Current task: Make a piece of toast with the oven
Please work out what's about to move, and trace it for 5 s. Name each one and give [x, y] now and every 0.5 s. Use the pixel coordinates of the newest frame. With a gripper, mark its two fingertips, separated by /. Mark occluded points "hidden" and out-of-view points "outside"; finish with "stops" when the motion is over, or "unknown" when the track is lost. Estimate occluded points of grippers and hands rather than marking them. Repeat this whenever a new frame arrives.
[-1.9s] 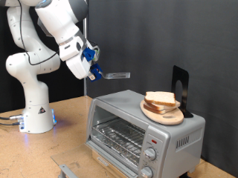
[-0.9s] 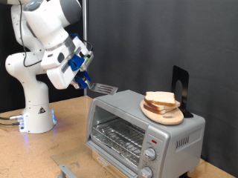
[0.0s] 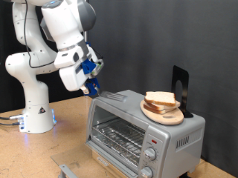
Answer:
slotted spatula with blue grip block: [100, 91] [112, 90] [116, 94] [118, 94] [119, 94] [122, 94] [124, 94] [126, 93] [129, 92] [133, 91] [138, 92]
slice of white bread: [160, 98] [160, 98] [160, 98] [160, 98] [161, 98] [160, 97] [160, 97] [161, 97] [163, 96] [165, 96] [166, 97]
gripper: [89, 92]/[93, 85] [100, 91]/[104, 85] [104, 95]/[108, 88] [107, 96]/[110, 89] [108, 95]/[111, 88] [110, 94]/[113, 88] [114, 96]/[116, 89] [116, 95]/[119, 87] [119, 93]/[122, 85] [124, 92]/[126, 85] [130, 93]/[132, 86]

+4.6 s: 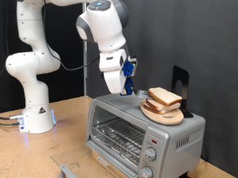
slotted spatula with blue grip block: [134, 91] [139, 93] [145, 95] [146, 96] [142, 96] [134, 90] [129, 80] [123, 79] [103, 82] [82, 87] [70, 102]
slice of white bread: [165, 96] [166, 97] [167, 98] [167, 98] [164, 96] [157, 92] [152, 81] [145, 80] [125, 82] [104, 87] [92, 104]
gripper: [125, 92]/[127, 84] [132, 93]/[134, 86] [137, 97]/[139, 89] [140, 98]/[141, 91] [135, 100]/[136, 93] [128, 93]/[129, 87] [122, 84]/[123, 77] [118, 82]/[118, 76] [94, 87]/[97, 80] [71, 89]/[74, 82] [63, 93]/[67, 86]

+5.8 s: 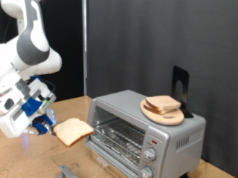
slotted spatula with blue grip block: [50, 127] [53, 131] [64, 137] [78, 143] [91, 142] [97, 139] [89, 139] [84, 139] [80, 138] [83, 134] [87, 131]
slice of white bread: [73, 132] [76, 135] [88, 139] [102, 144] [114, 143] [119, 139] [111, 138] [106, 139] [104, 140] [106, 138] [110, 135]
gripper: [40, 131]/[47, 122] [41, 136]/[46, 128] [54, 142]/[57, 133] [70, 148]/[71, 139] [84, 146]/[84, 138] [91, 144]/[91, 136] [83, 145]/[83, 138] [76, 144]/[76, 137] [72, 143]/[73, 136] [74, 138]/[74, 131] [81, 134]/[81, 127]

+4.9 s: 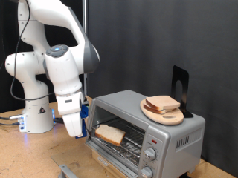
slotted spatula with blue grip block: [87, 131] [81, 133] [69, 135] [73, 130] [76, 129] [79, 128] [69, 129] [64, 128] [67, 111] [71, 92] [86, 88]
slice of white bread: [110, 135] [109, 137] [109, 138] [112, 136] [117, 135] [121, 134] stops
gripper: [80, 134]/[80, 128] [75, 137]/[74, 130] [61, 139]/[60, 133] [68, 133]/[68, 127] [77, 129]/[77, 123] [75, 130]/[76, 123] [60, 133]/[62, 125] [54, 131]/[56, 123] [58, 119]/[59, 111] [60, 97]/[61, 90] [75, 94]/[75, 87]

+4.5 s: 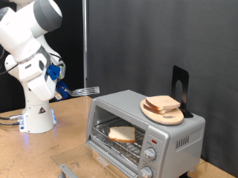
slotted spatula with blue grip block: [71, 92] [86, 88] [104, 83] [117, 78] [121, 84] [121, 92] [122, 96] [125, 98] [126, 97] stops
gripper: [60, 97]/[61, 90] [75, 94]/[75, 87] [99, 87]/[97, 82] [118, 80]/[114, 76] [121, 87]/[118, 83] [122, 94]/[118, 90] [123, 99]/[116, 90] [128, 100]/[119, 93] [129, 100]/[120, 95] [132, 97]/[122, 95] [131, 97]/[121, 95]

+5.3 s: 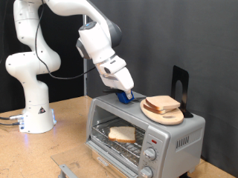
slotted spatula with blue grip block: [126, 96] [123, 97] [117, 99] [113, 102] [114, 102] [120, 98] [126, 95] [129, 95] stops
gripper: [129, 98]/[119, 95] [124, 100]/[116, 95] [118, 102]/[111, 94] [108, 109]/[104, 99] [114, 108]/[109, 98] [127, 97]/[120, 89] [131, 96]/[123, 89] [139, 91]/[130, 88] [139, 89]/[131, 87] [138, 73]/[131, 67] [131, 66]/[123, 60]

